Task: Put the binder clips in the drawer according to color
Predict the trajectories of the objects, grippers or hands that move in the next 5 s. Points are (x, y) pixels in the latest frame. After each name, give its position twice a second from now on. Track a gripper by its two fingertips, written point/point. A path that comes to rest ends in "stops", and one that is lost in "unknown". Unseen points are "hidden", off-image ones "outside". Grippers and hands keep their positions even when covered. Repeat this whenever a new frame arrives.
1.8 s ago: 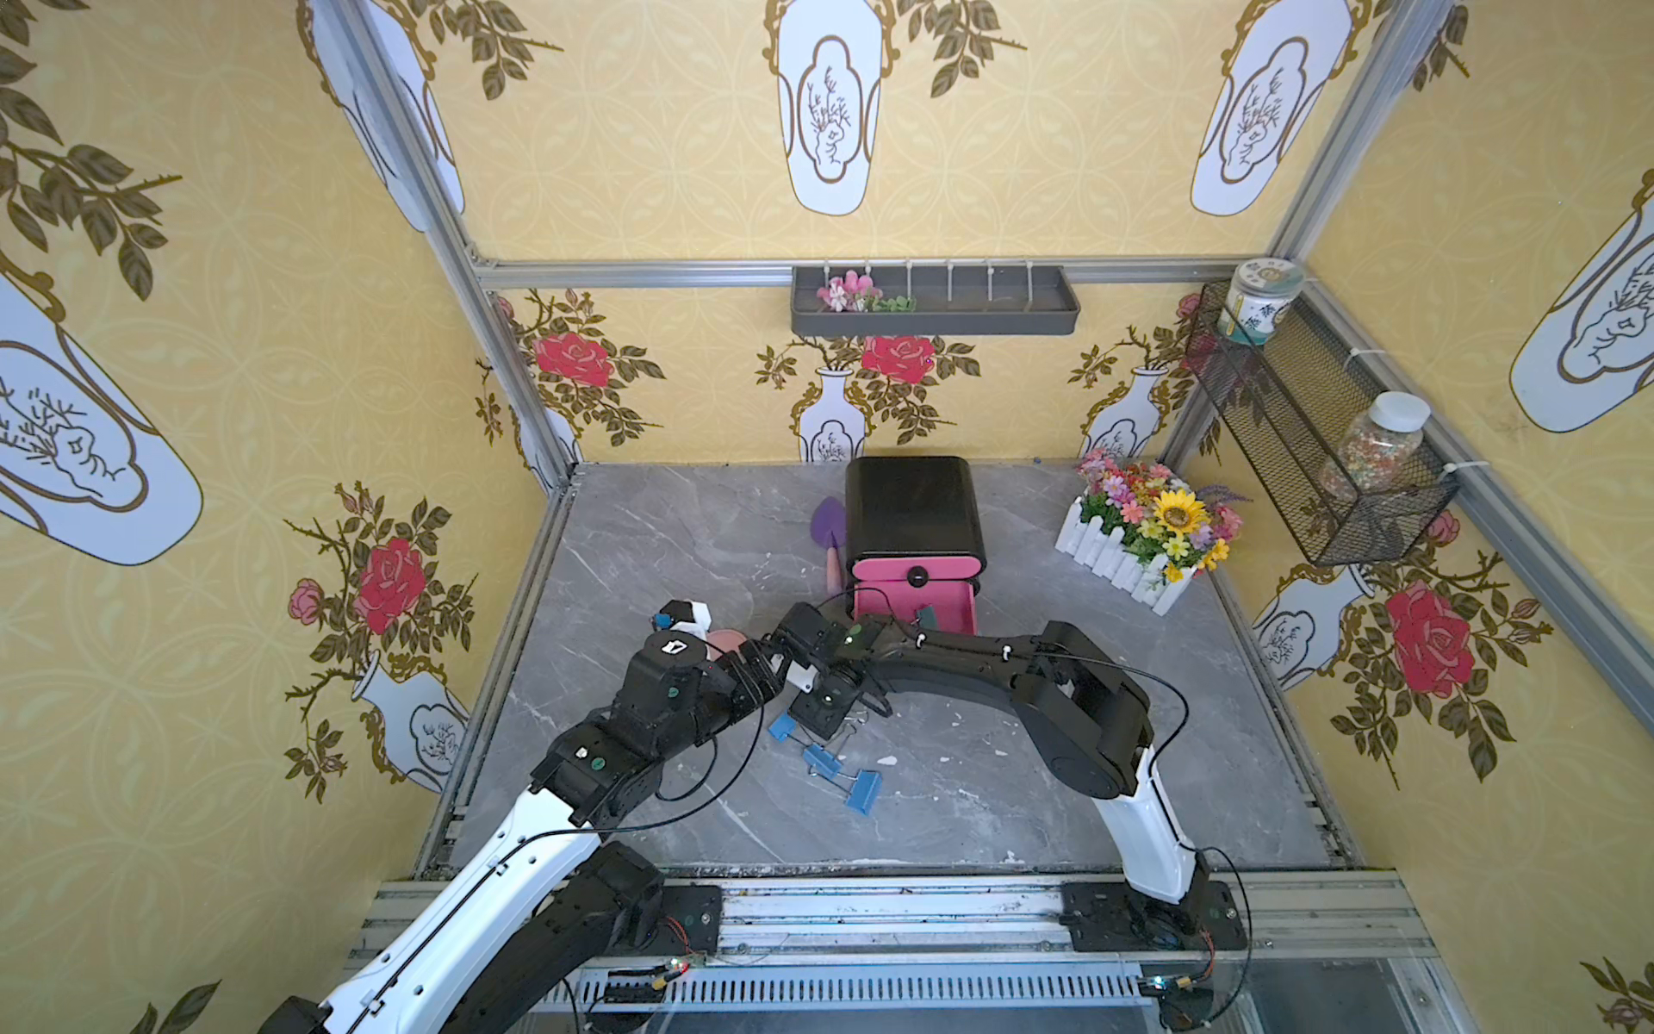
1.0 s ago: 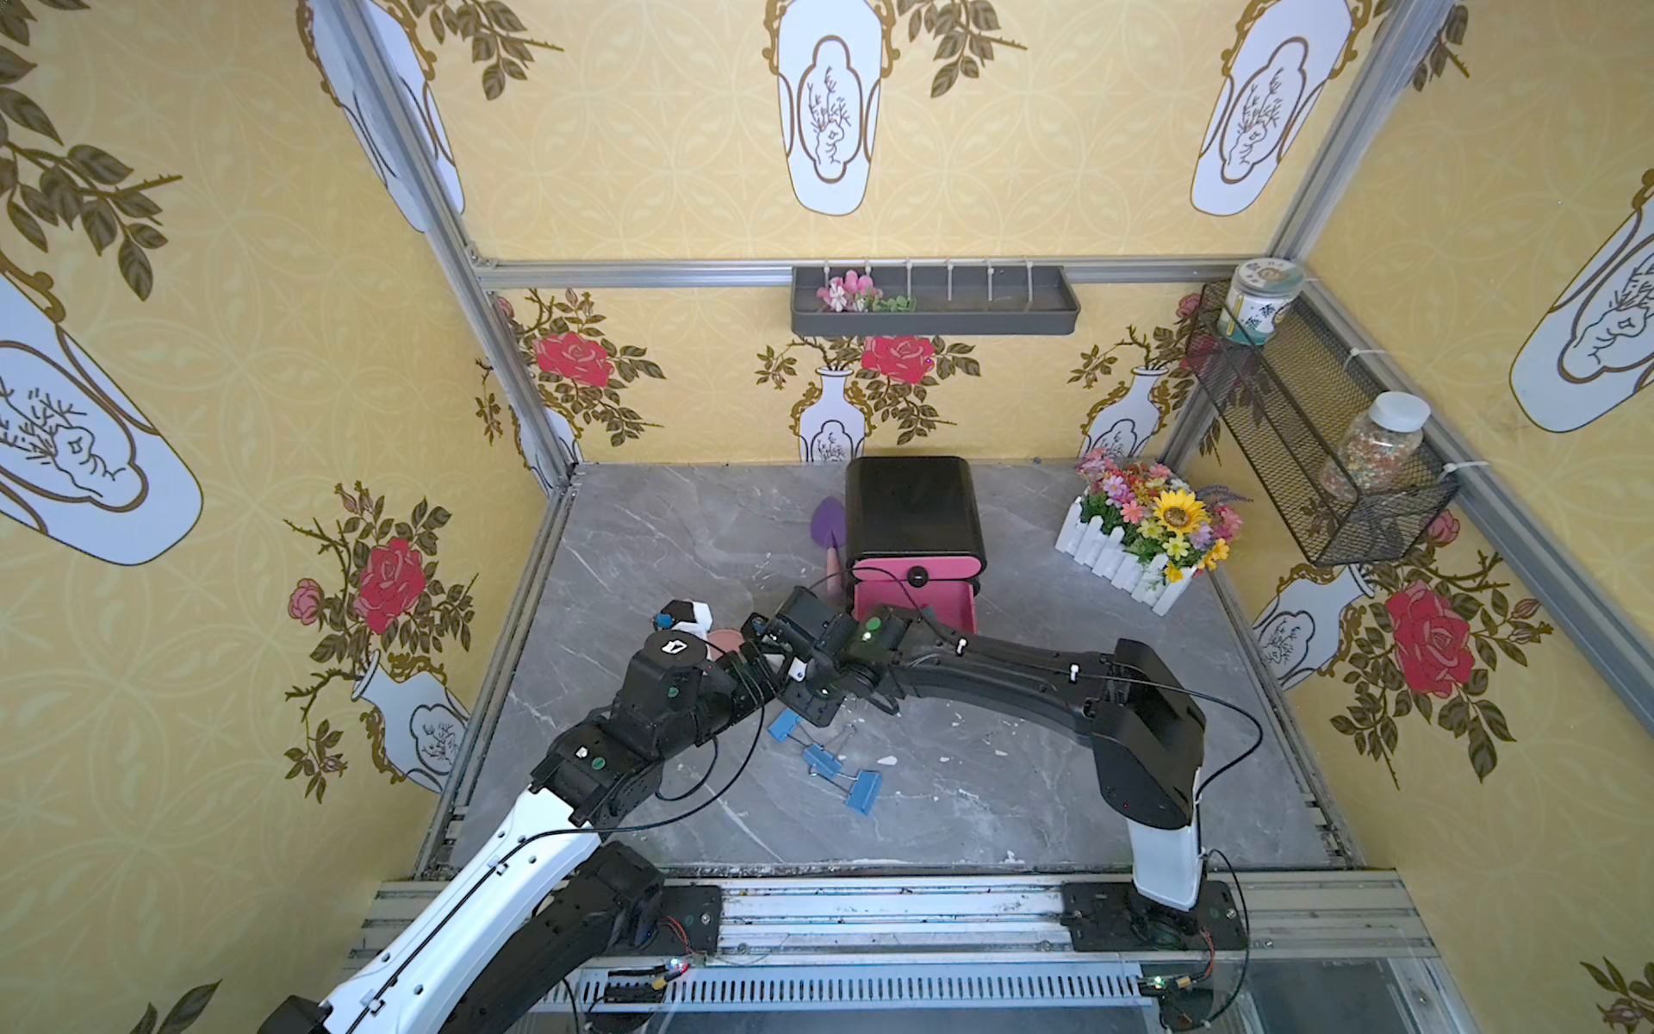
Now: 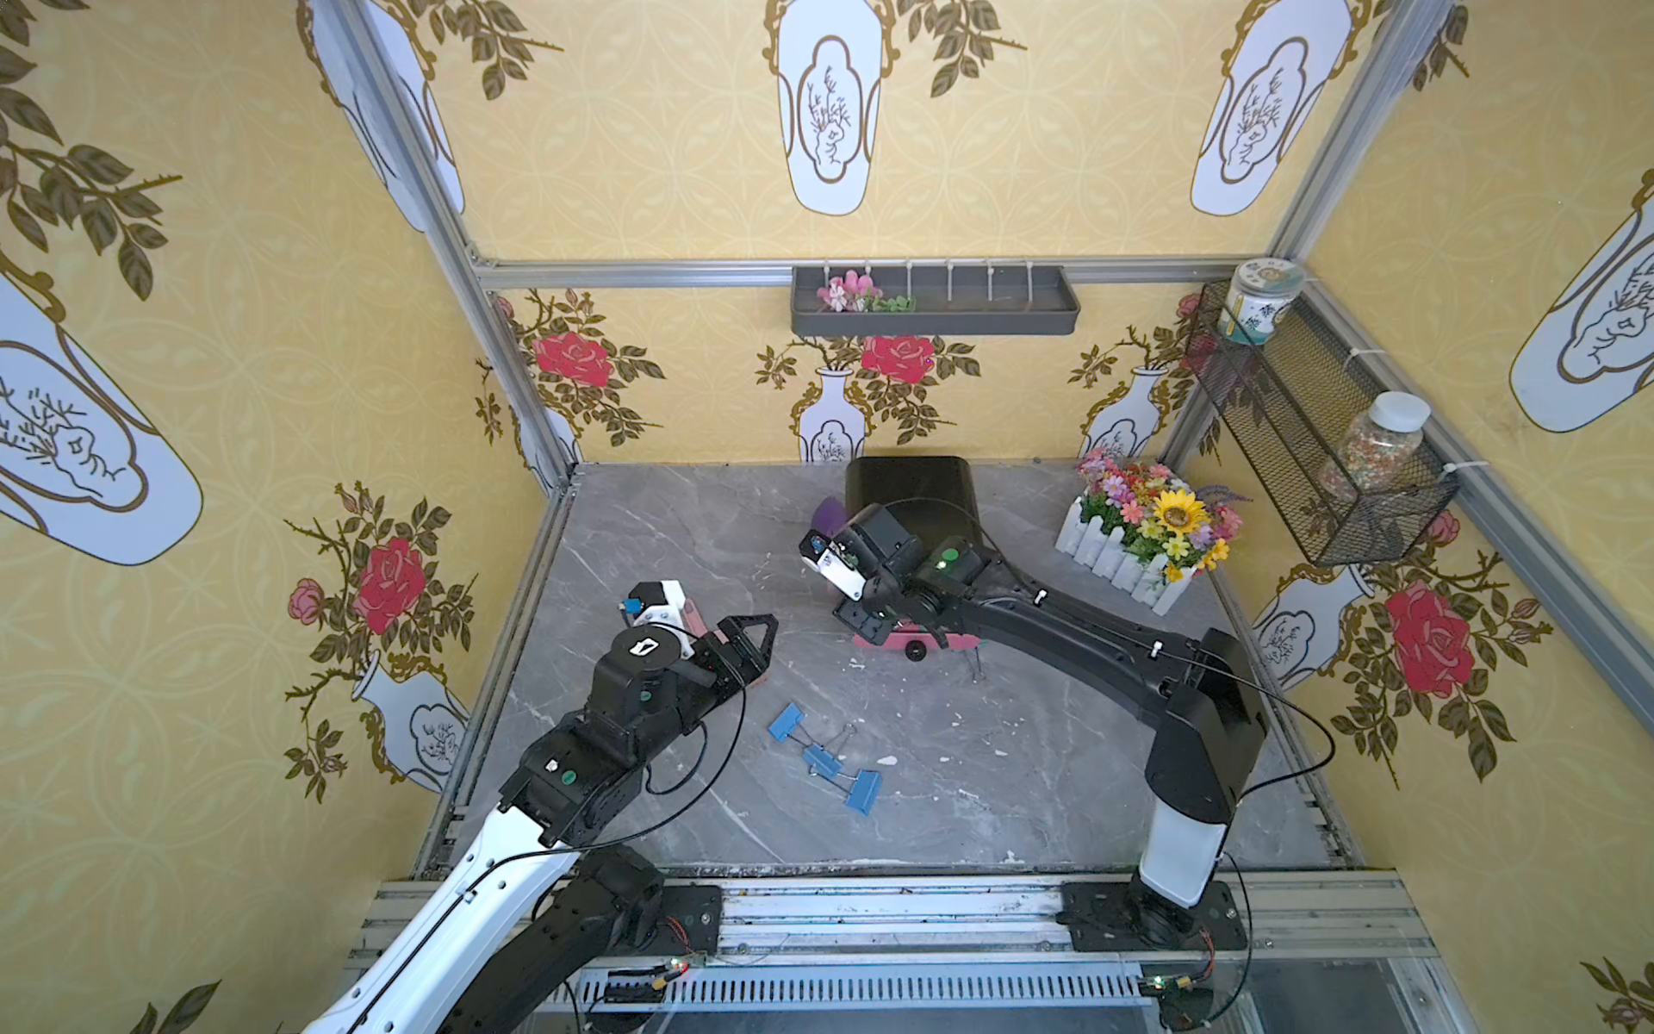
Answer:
robot's left gripper: (737, 648)/(774, 620) (739, 651)/(776, 622) (739, 653)/(776, 624) (754, 650)/(791, 622) (762, 651)/(797, 625) stops
robot's right gripper: (846, 615)/(867, 585) (861, 612)/(882, 578) (863, 607)/(892, 565) (989, 596)/(1041, 587) (1002, 659)/(1062, 673) (982, 675)/(1043, 682) (985, 668)/(1046, 679) (982, 720)/(1047, 733) (940, 696)/(997, 691) (1003, 661)/(1064, 672) (996, 670)/(1056, 682)

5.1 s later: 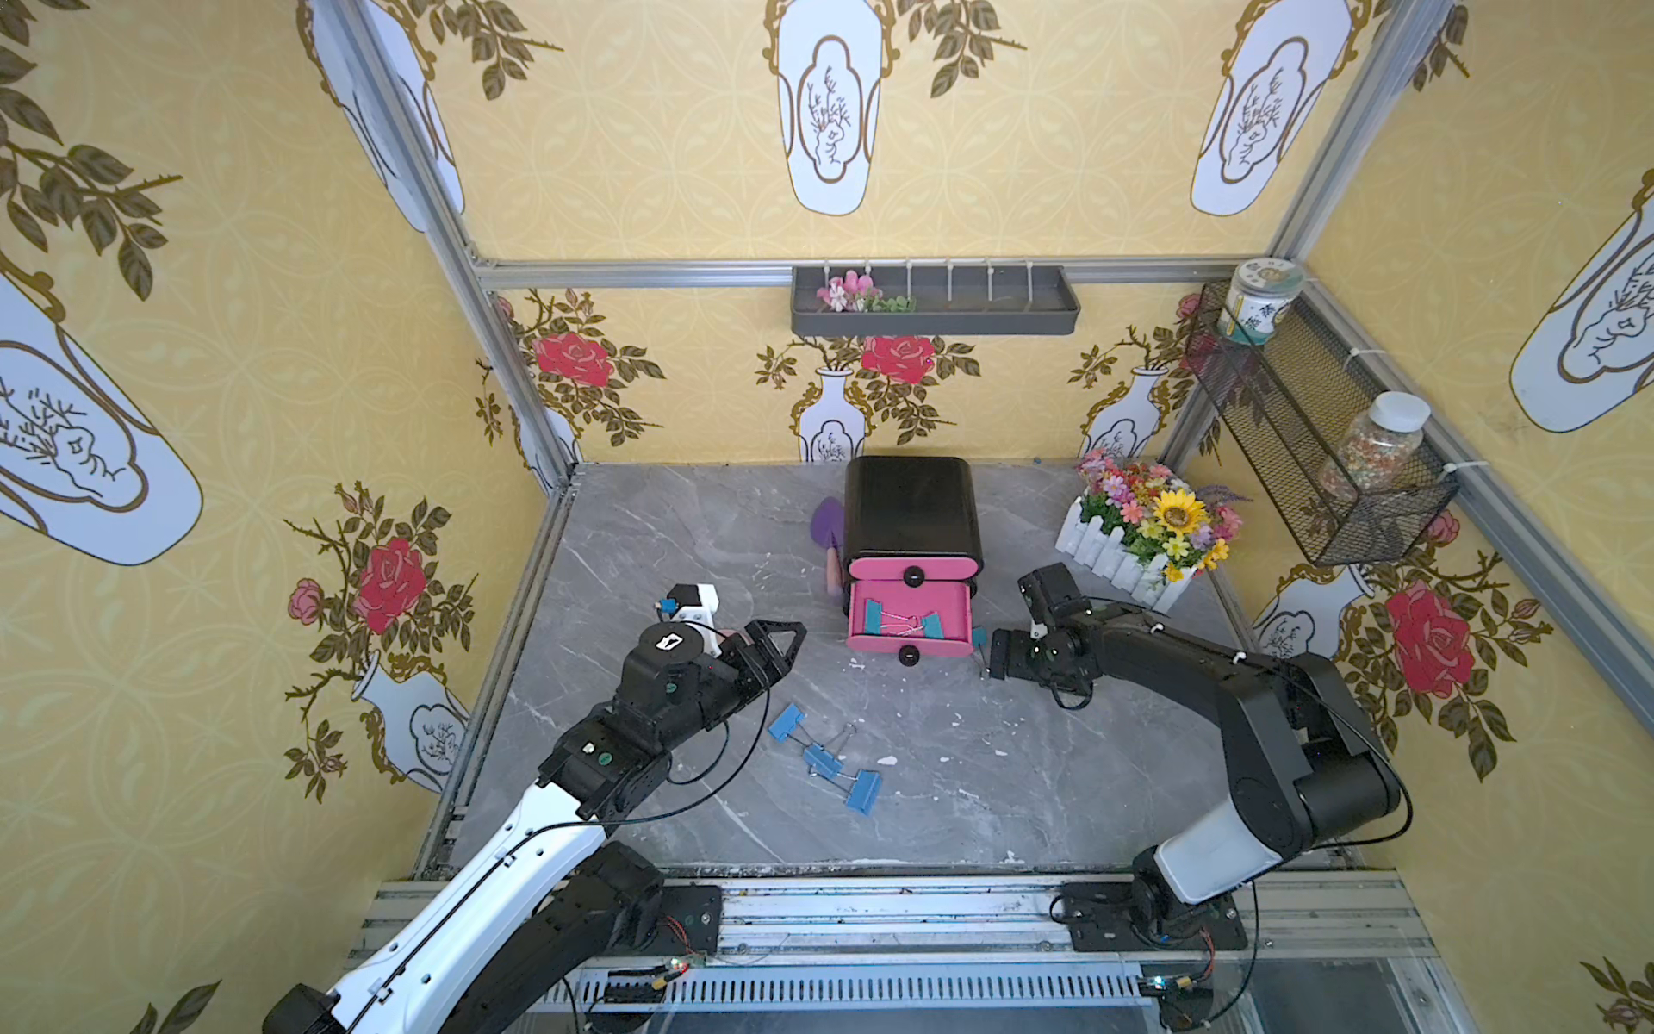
teal binder clip: (982, 649) (982, 649) hidden hidden hidden (969, 724) hidden hidden hidden hidden hidden
robot's right gripper: (994, 665)/(1053, 677) (991, 663)/(1051, 674) (986, 673)/(1047, 682) (979, 671)/(1039, 679) (973, 705)/(1036, 713) (993, 749)/(1062, 756) (938, 709)/(1003, 710) (938, 704)/(1000, 704) (941, 704)/(989, 704) (952, 707)/(990, 708) (963, 718)/(999, 718)

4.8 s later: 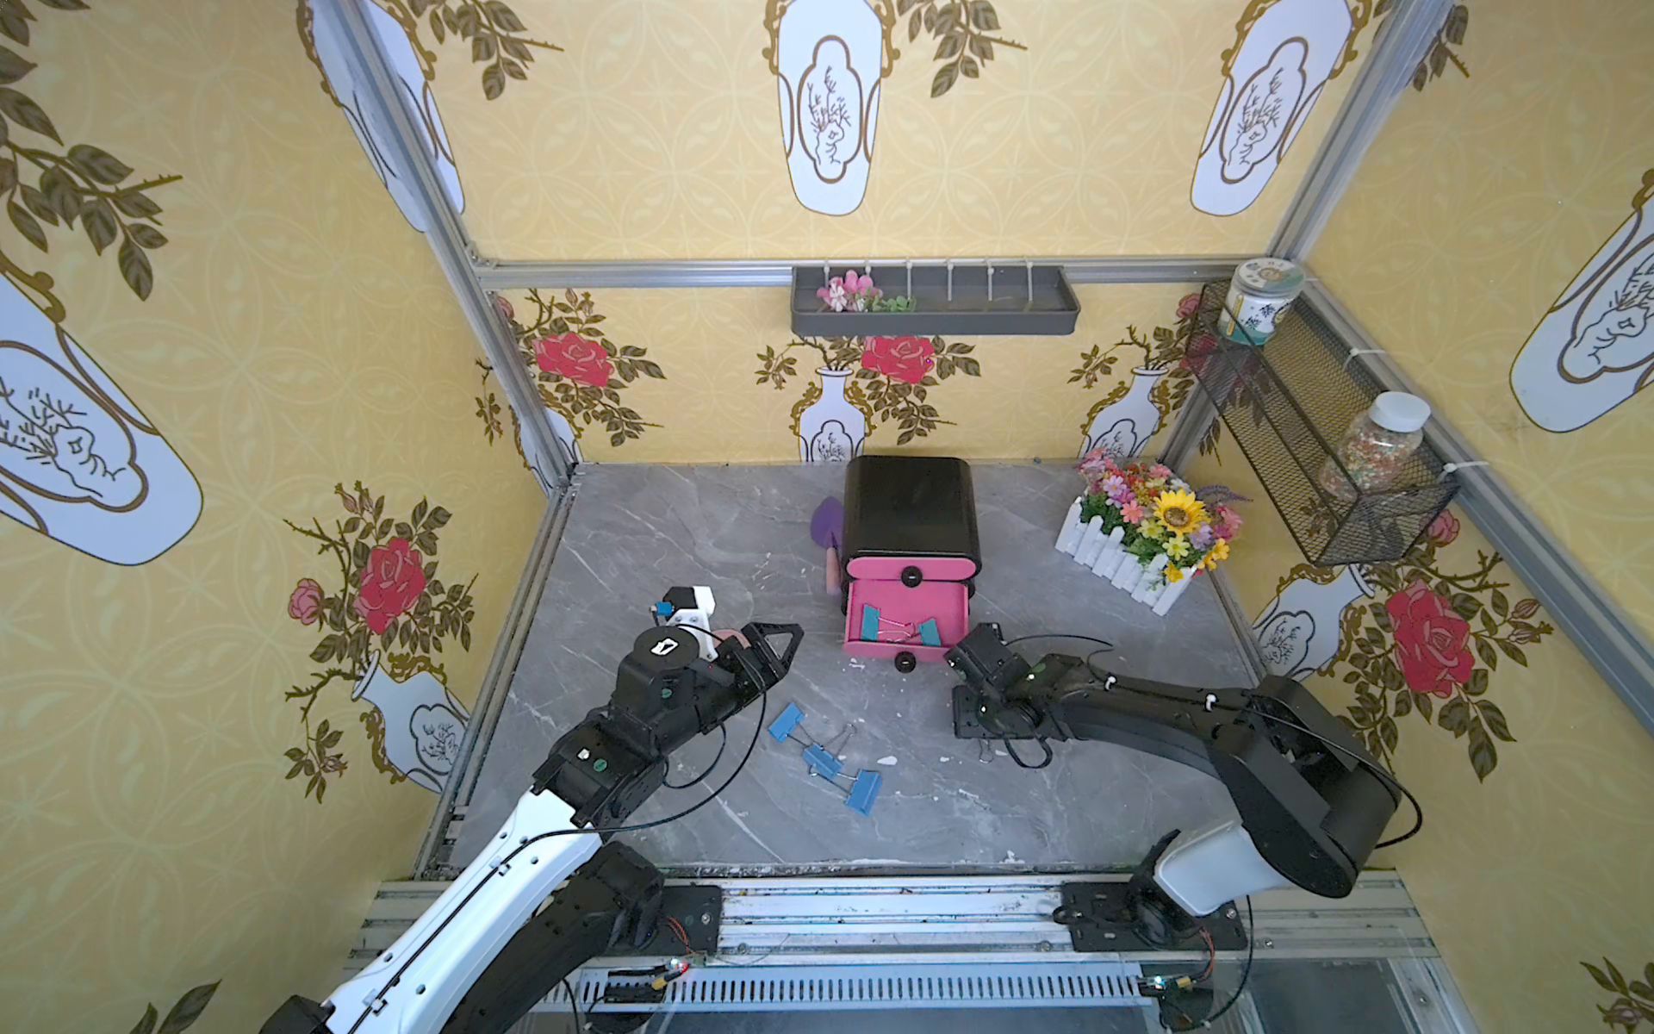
pink drawer with black knob: (907, 620) (907, 621) (907, 622) (907, 623) (907, 623) (907, 623) (907, 614) (906, 600) (905, 585) (905, 576) (905, 571)
teal binder clip: (876, 620) (876, 621) (876, 622) (876, 623) (876, 626) (876, 626) (875, 617) (873, 602) (872, 587) hidden hidden
robot's right gripper: (959, 717)/(997, 717) (968, 704)/(1004, 705) (942, 624)/(978, 623) (917, 594)/(956, 593) (917, 591)/(963, 590) (954, 694)/(970, 694) (929, 692)/(942, 693) (921, 656)/(933, 657) (922, 622)/(934, 624) (914, 610)/(925, 614) (917, 597)/(928, 603)

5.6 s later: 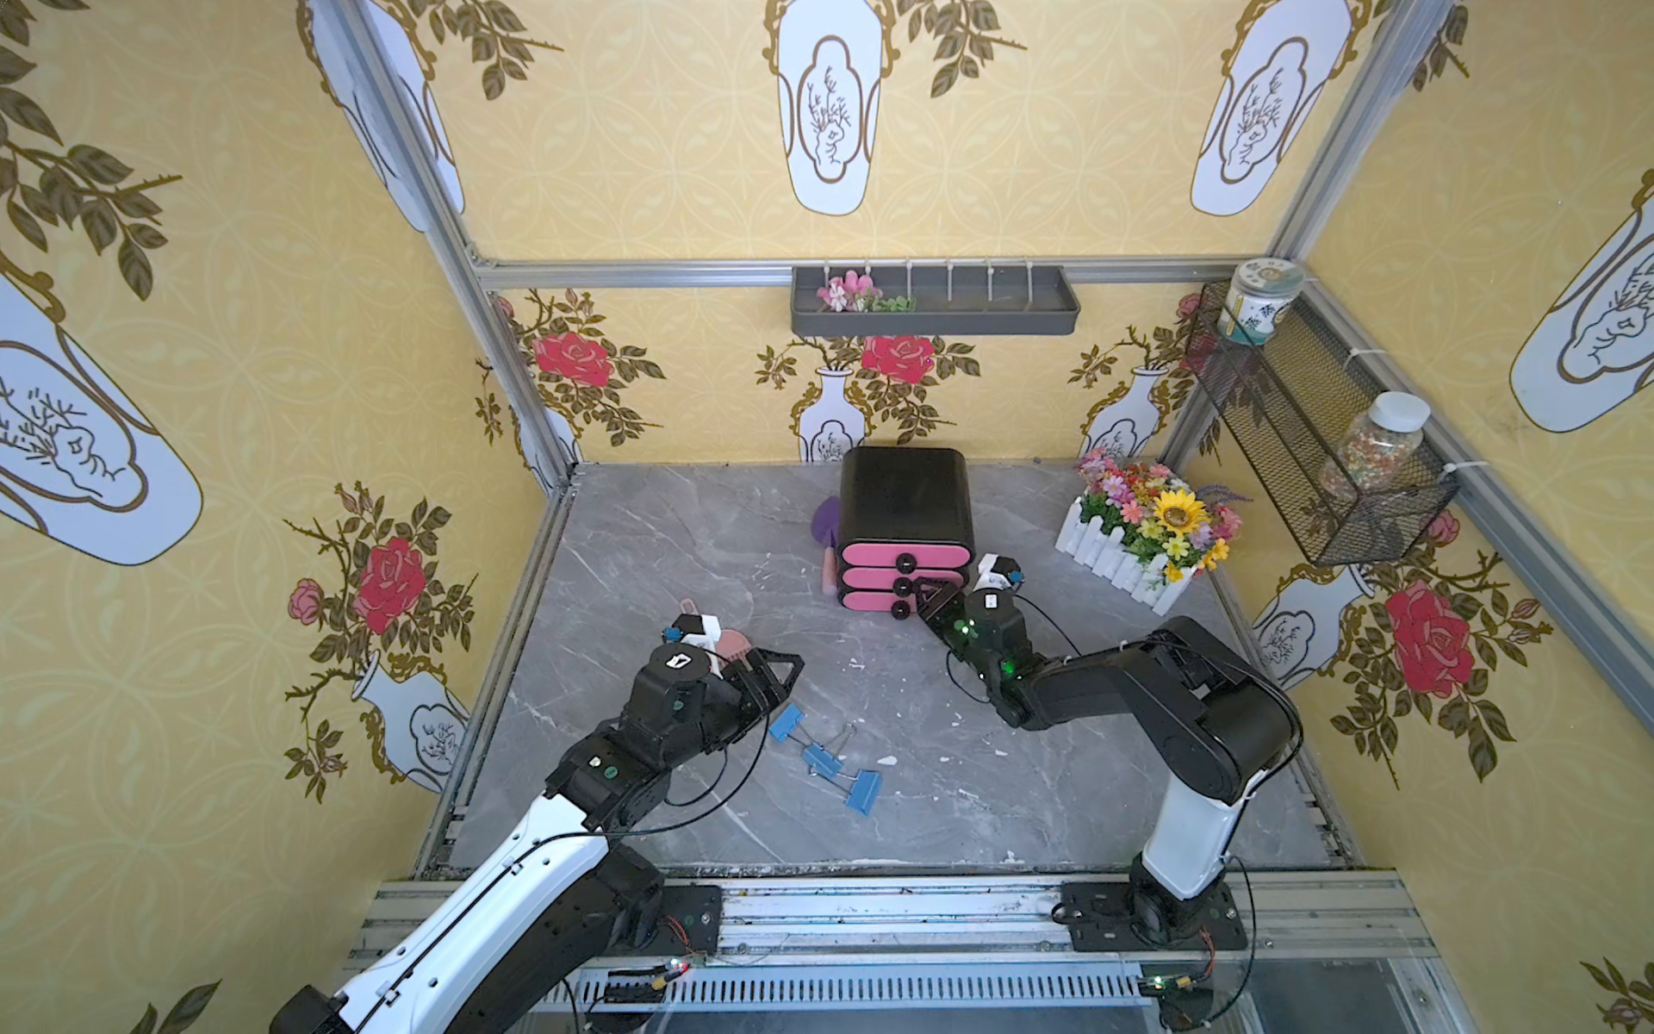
robot's left gripper: (770, 689)/(801, 661) (771, 690)/(803, 663) (782, 683)/(814, 658) (772, 692)/(804, 669) (770, 697)/(801, 674) (770, 698)/(802, 675) (769, 700)/(801, 676) (769, 701)/(801, 677) (769, 702)/(802, 678) (847, 681)/(878, 668) (887, 637)/(900, 619)
robot's right gripper: (919, 579)/(930, 591) (909, 582)/(928, 597) (887, 648)/(943, 653) (879, 638)/(925, 640) (882, 636)/(923, 640) (880, 628)/(918, 632) (884, 626)/(919, 629) (885, 619)/(910, 622) (893, 639)/(912, 640) (977, 649)/(1011, 660) (1000, 652)/(1035, 663)

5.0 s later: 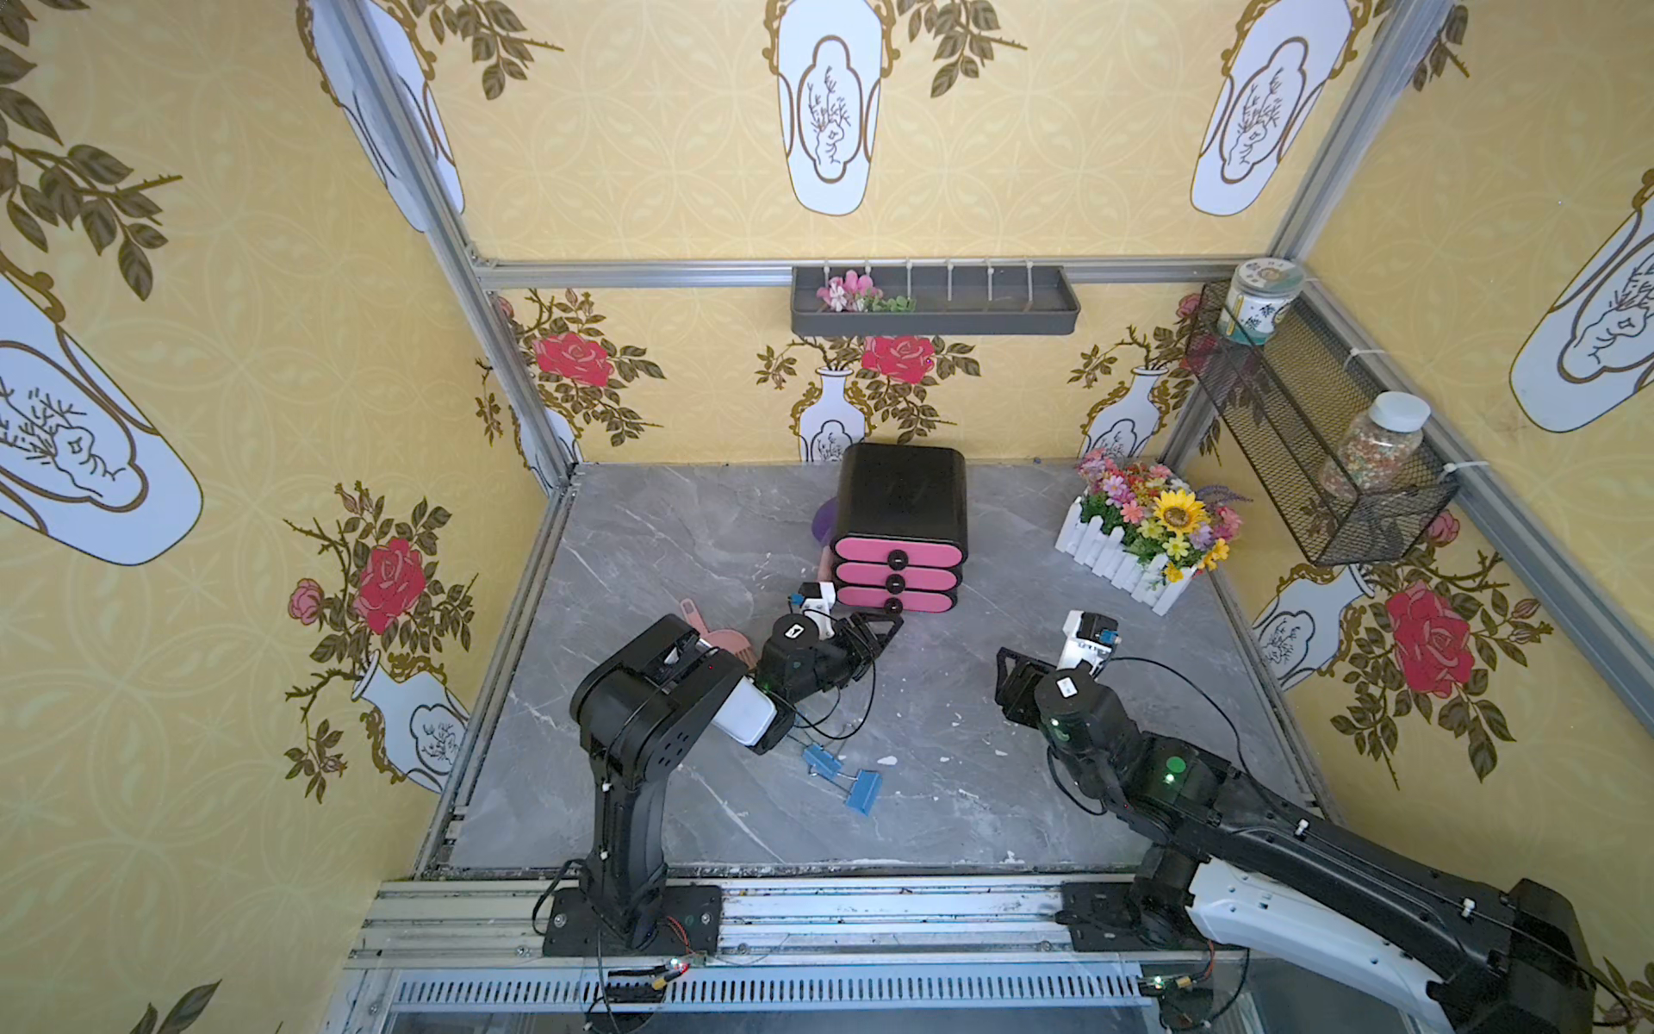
pink drawer with black knob: (894, 579) (894, 579) (894, 579) (894, 579) (894, 579) (894, 586) (894, 607) (892, 623) stops
robot's left gripper: (887, 637)/(901, 620) (883, 633)/(894, 612) (884, 630)/(894, 610) (890, 618)/(899, 598) (893, 613)/(899, 596) (894, 616)/(899, 603) (896, 647)/(901, 633) (893, 668)/(898, 655) (887, 675)/(894, 653) (876, 693)/(883, 670) (856, 648)/(874, 624)
robot's right gripper: (1000, 653)/(1035, 665) (1010, 642)/(1045, 653) (1014, 641)/(1050, 653) (1018, 648)/(1054, 660) (1021, 647)/(1057, 660) (1019, 650)/(1056, 662) (1016, 655)/(1054, 667) (1012, 659)/(1049, 672) (1008, 660)/(1049, 674) (991, 662)/(1039, 676) (911, 692)/(966, 686)

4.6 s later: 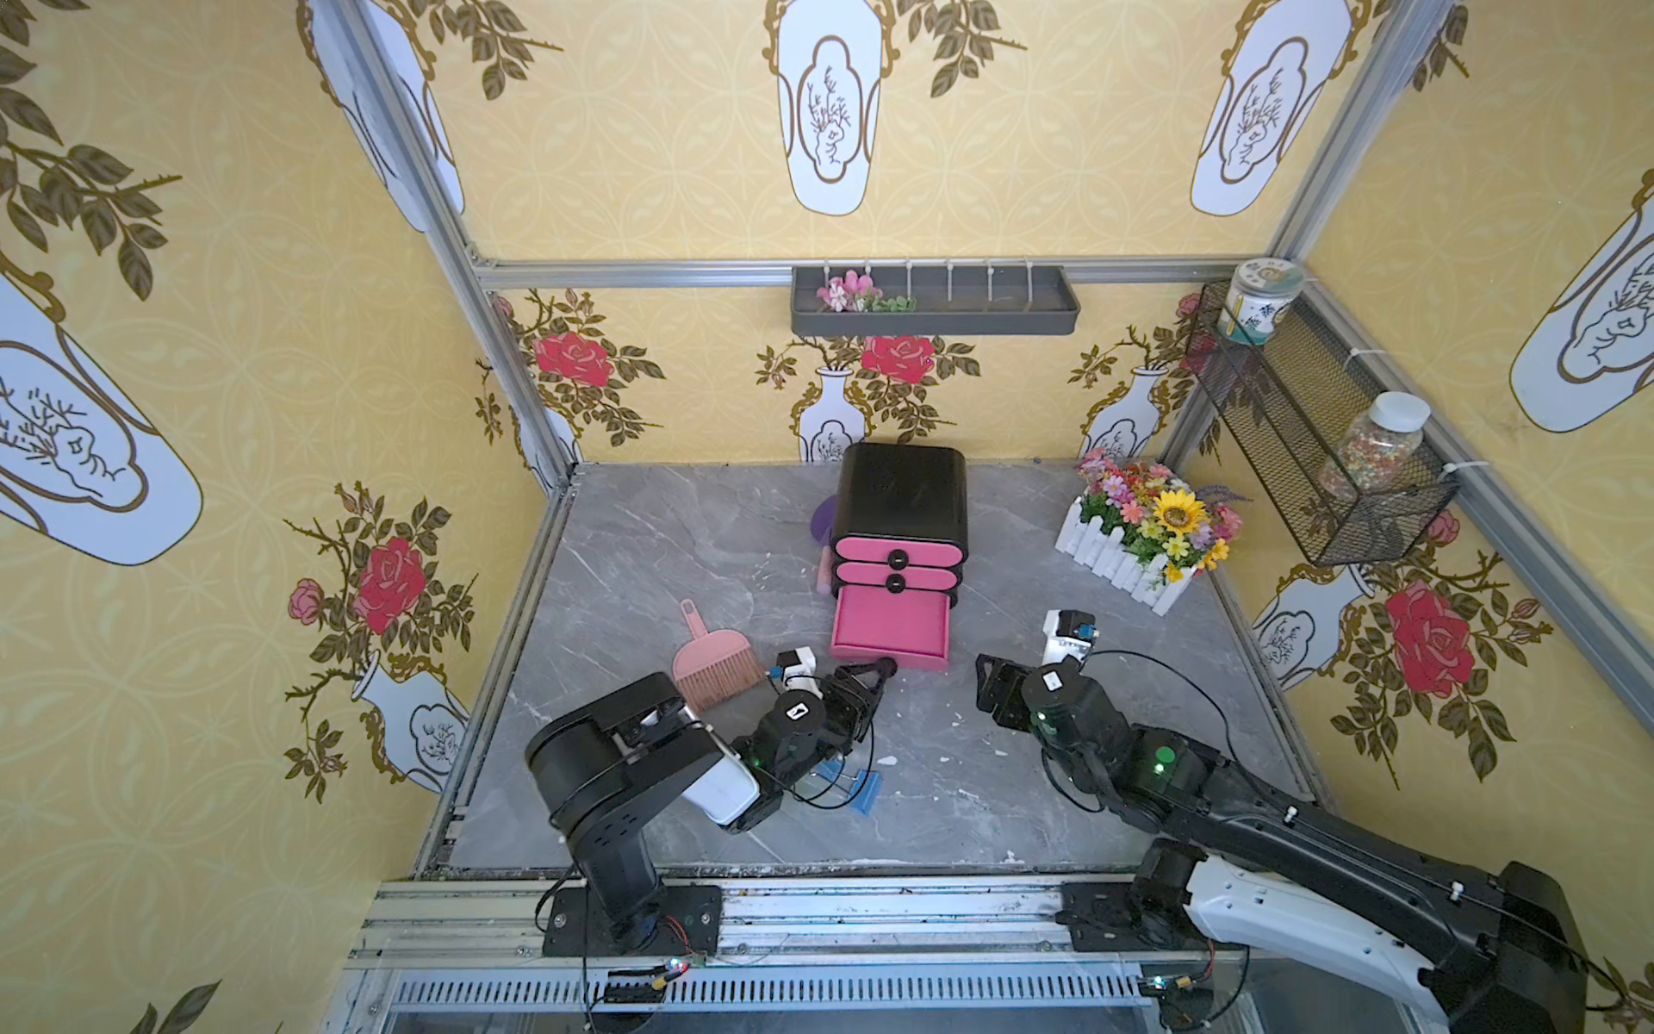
blue binder clip: (824, 760) hidden hidden hidden hidden (819, 763) hidden (834, 721) stops
robot's left gripper: (881, 689)/(888, 666) (826, 648)/(848, 624) (749, 700)/(779, 673) (749, 715)/(779, 689) (751, 717)/(781, 690) (753, 719)/(782, 690) (756, 713)/(785, 684) (757, 691)/(784, 663) (759, 702)/(784, 673) stops
robot's right gripper: (979, 660)/(1029, 672) (890, 711)/(945, 698) (837, 834)/(882, 780) (841, 826)/(883, 767) (848, 818)/(885, 762) (844, 808)/(875, 763) (850, 788)/(873, 757) (874, 755)/(898, 726) (877, 652)/(905, 632) (870, 636)/(899, 616) (868, 632)/(905, 608)

